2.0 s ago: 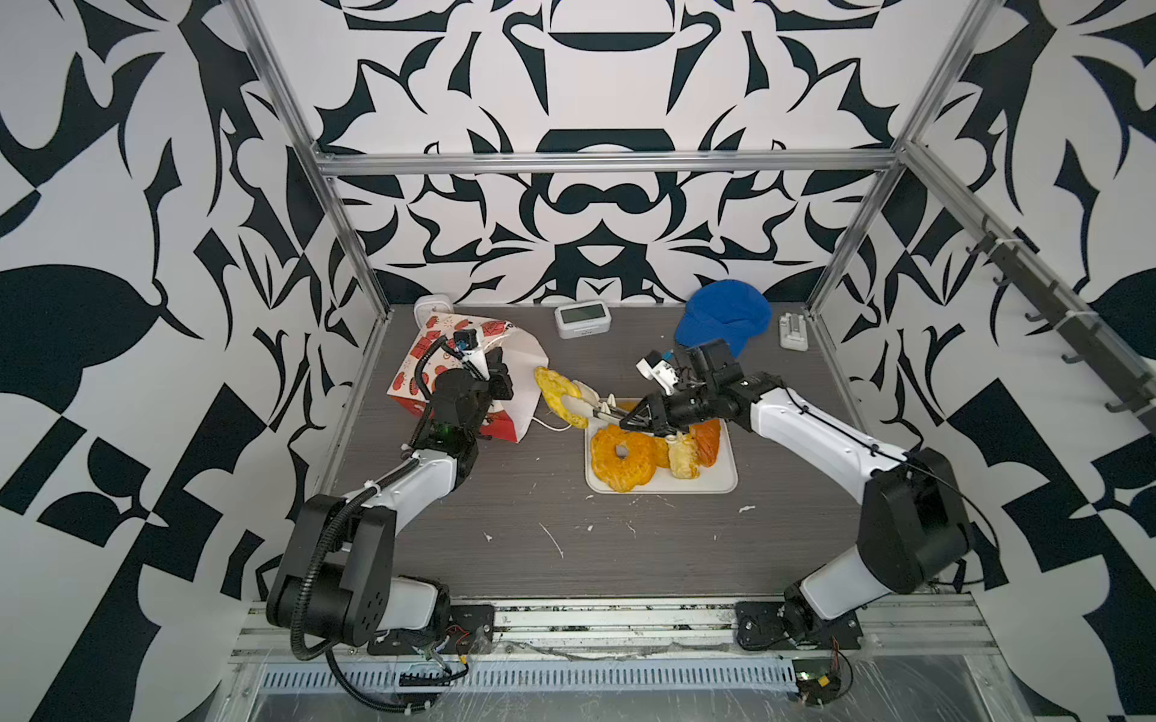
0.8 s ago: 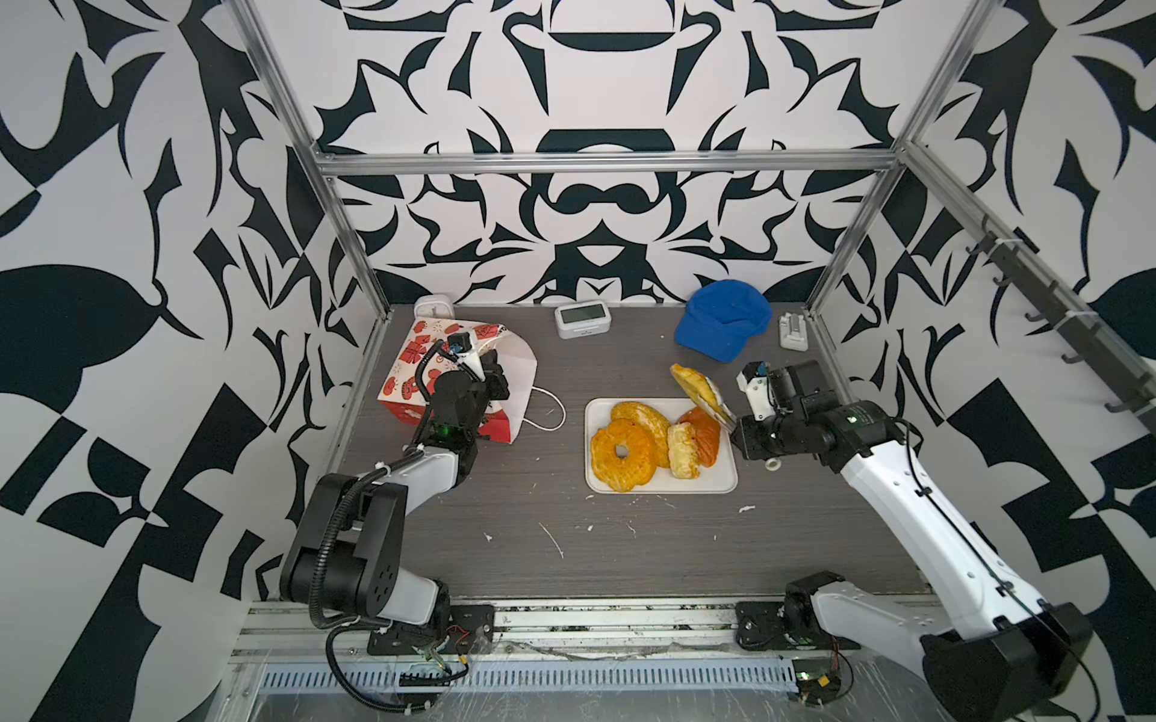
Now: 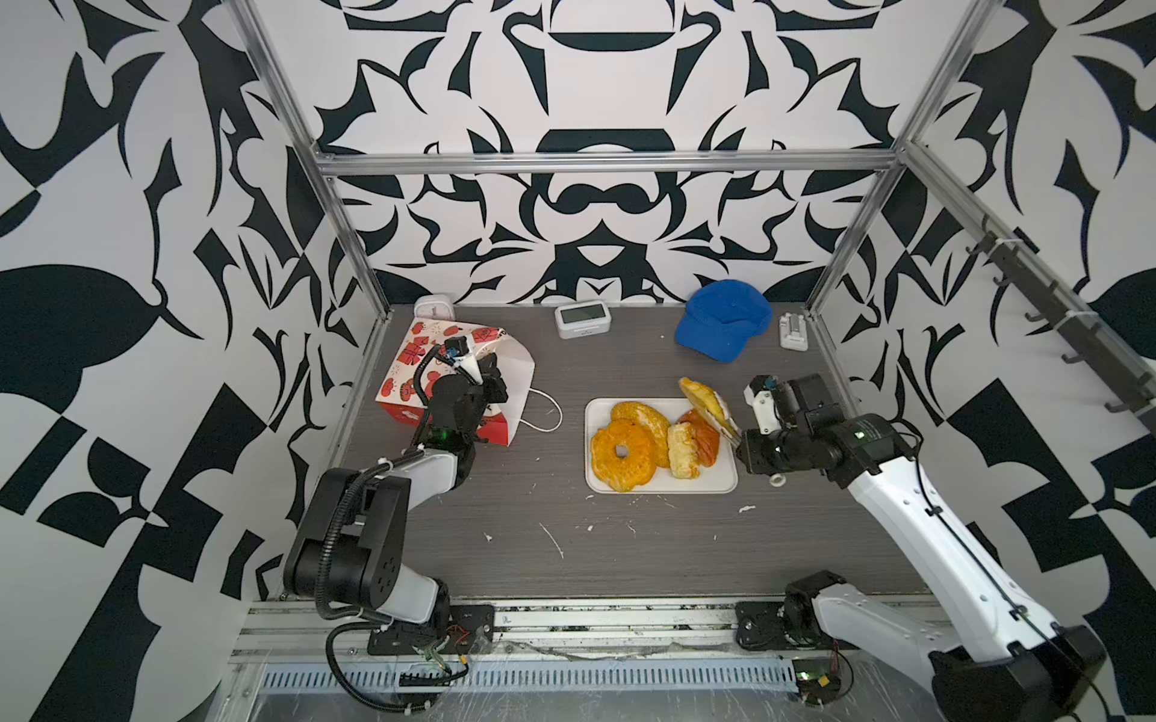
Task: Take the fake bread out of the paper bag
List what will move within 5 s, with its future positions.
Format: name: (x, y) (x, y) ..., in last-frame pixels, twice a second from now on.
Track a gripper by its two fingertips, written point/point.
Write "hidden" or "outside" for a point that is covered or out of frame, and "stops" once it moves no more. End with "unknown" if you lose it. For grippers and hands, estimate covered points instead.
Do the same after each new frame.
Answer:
ridged golden croissant: (706, 404) (695, 412) (686, 417) (685, 416) (685, 415) (683, 415) (685, 414) (686, 406) (685, 376) (685, 365) (685, 365)
metal tongs with white tips: (741, 439) (728, 443) (718, 447) (715, 453) (715, 458) (715, 455) (712, 453) (709, 453) (694, 479) (692, 492) (697, 496)
robot's right gripper: (737, 453)/(749, 452) (721, 463)/(732, 461) (716, 467)/(727, 466) (706, 475)/(722, 475) (706, 482)/(720, 482) (705, 474)/(716, 474) (702, 472)/(713, 472) (698, 465)/(709, 465) (702, 454)/(713, 453) (708, 423)/(722, 423) (708, 439)/(727, 439)

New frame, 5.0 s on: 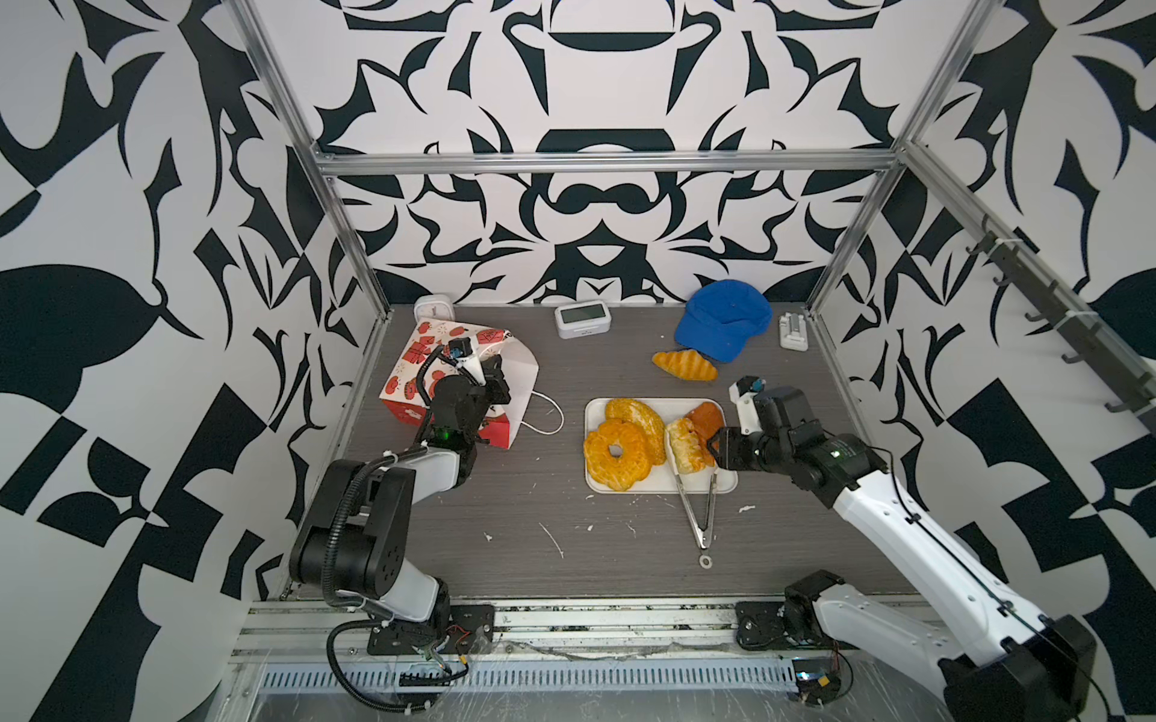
metal tongs with white tips: (697, 496) (697, 496) (697, 496) (697, 496) (697, 496) (699, 496) (700, 495) (703, 490) (709, 480) (716, 462) (722, 430)
robot's right gripper: (707, 445)/(727, 445) (686, 511)/(712, 508) (691, 517)/(720, 516) (686, 510)/(716, 510) (684, 515)/(714, 515) (690, 514)/(713, 516) (688, 514)/(712, 516) (687, 505)/(710, 506) (696, 497)/(719, 498) (703, 485)/(727, 484) (716, 438)/(740, 436)

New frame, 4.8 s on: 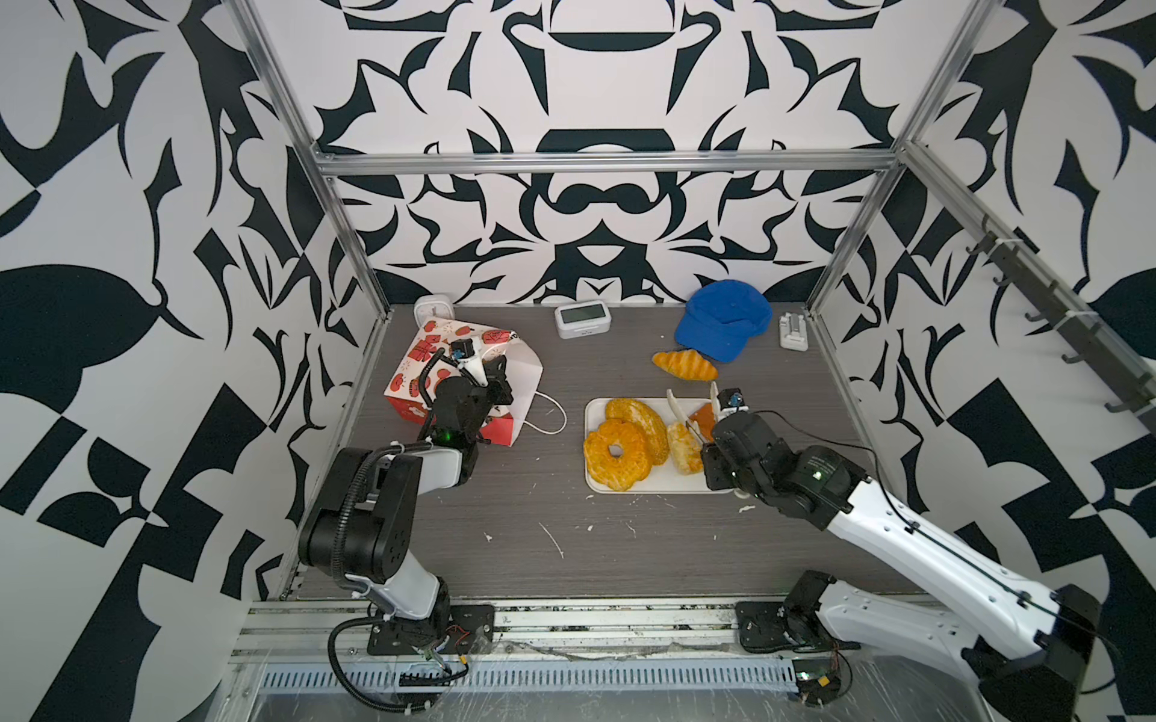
metal tongs with white tips: (717, 444) (725, 405) (710, 383) (720, 379) (722, 380) (715, 386) stops
robot's right gripper: (704, 453)/(728, 450) (711, 416)/(734, 413) (702, 395)/(723, 389) (716, 391)/(736, 385) (724, 392)/(742, 386) (718, 401)/(735, 395) (717, 404)/(734, 396) (723, 392)/(739, 381) (725, 393)/(738, 381) (722, 399)/(729, 392) (720, 386)/(728, 380)

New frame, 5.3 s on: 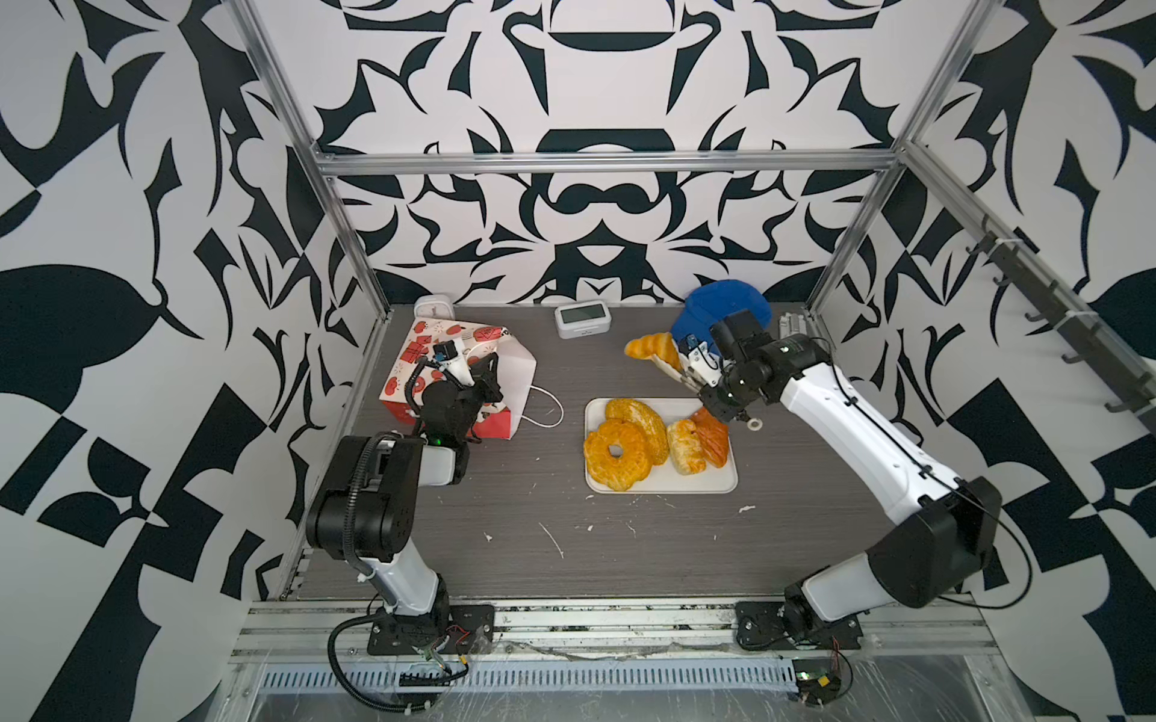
ridged golden croissant: (654, 350) (681, 392) (683, 403) (679, 397) (679, 395) (676, 383) (676, 384) (683, 396) (690, 405) stops
metal tongs with white tips: (706, 386) (730, 437) (728, 442) (724, 430) (724, 430) (718, 416) (717, 410) (725, 418) (729, 428) (724, 426) (723, 414)
robot's right gripper: (710, 404)/(719, 397) (727, 454)/(738, 449) (727, 460)/(738, 456) (718, 450)/(728, 446) (720, 449)/(731, 445) (716, 436)/(727, 433) (716, 426)/(726, 422) (725, 435)/(736, 432) (727, 445)/(743, 441) (722, 444)/(742, 438) (720, 427)/(740, 424)

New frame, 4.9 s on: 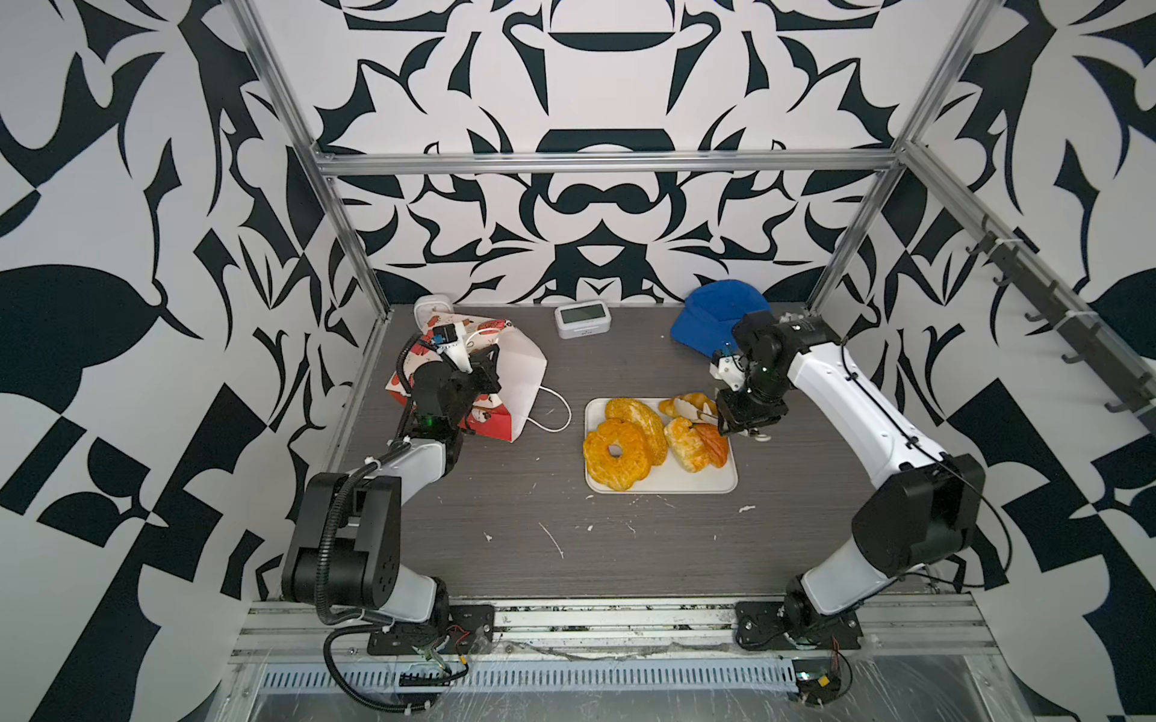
metal tongs with white tips: (722, 417) (726, 404) (748, 413) (775, 448) (773, 469) stops
red and white paper bag: (470, 375) (470, 375) (470, 375) (470, 375) (497, 361) (537, 329) (538, 340) (535, 359) (526, 366) (515, 366) (512, 366)
robot's left gripper: (495, 347)/(496, 347) (496, 347)/(496, 347) (496, 347)/(497, 347) (497, 347)/(498, 347) (496, 324)/(497, 324) (506, 292)/(506, 292) (514, 307)/(514, 307) (502, 299)/(506, 296) (484, 310)/(500, 299) (453, 306)/(489, 287) (411, 309)/(457, 287)
robot's right gripper: (721, 433)/(740, 428) (721, 416)/(739, 414) (757, 414)/(778, 413) (773, 465)/(794, 470) (762, 478)/(792, 487) (767, 464)/(801, 477) (765, 460)/(798, 473) (761, 457)/(794, 470) stops

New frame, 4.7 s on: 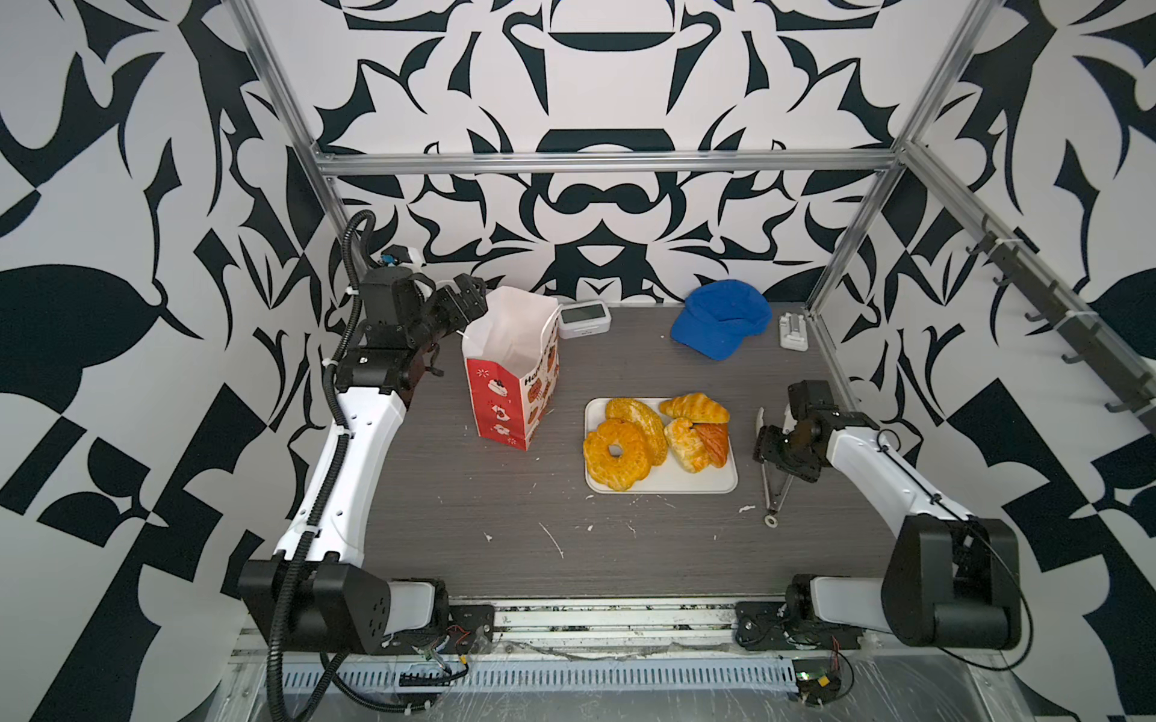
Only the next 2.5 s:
robot's left gripper: (441, 305)/(483, 284) (381, 306)/(434, 283) (375, 394)/(428, 373) (406, 431)/(452, 418) (412, 418)/(457, 409) (412, 416)/(457, 407)
robot's right gripper: (757, 455)/(789, 468) (758, 451)/(790, 464) (739, 410)/(768, 416) (746, 399)/(776, 401) (753, 404)/(780, 407) (740, 417)/(786, 422)

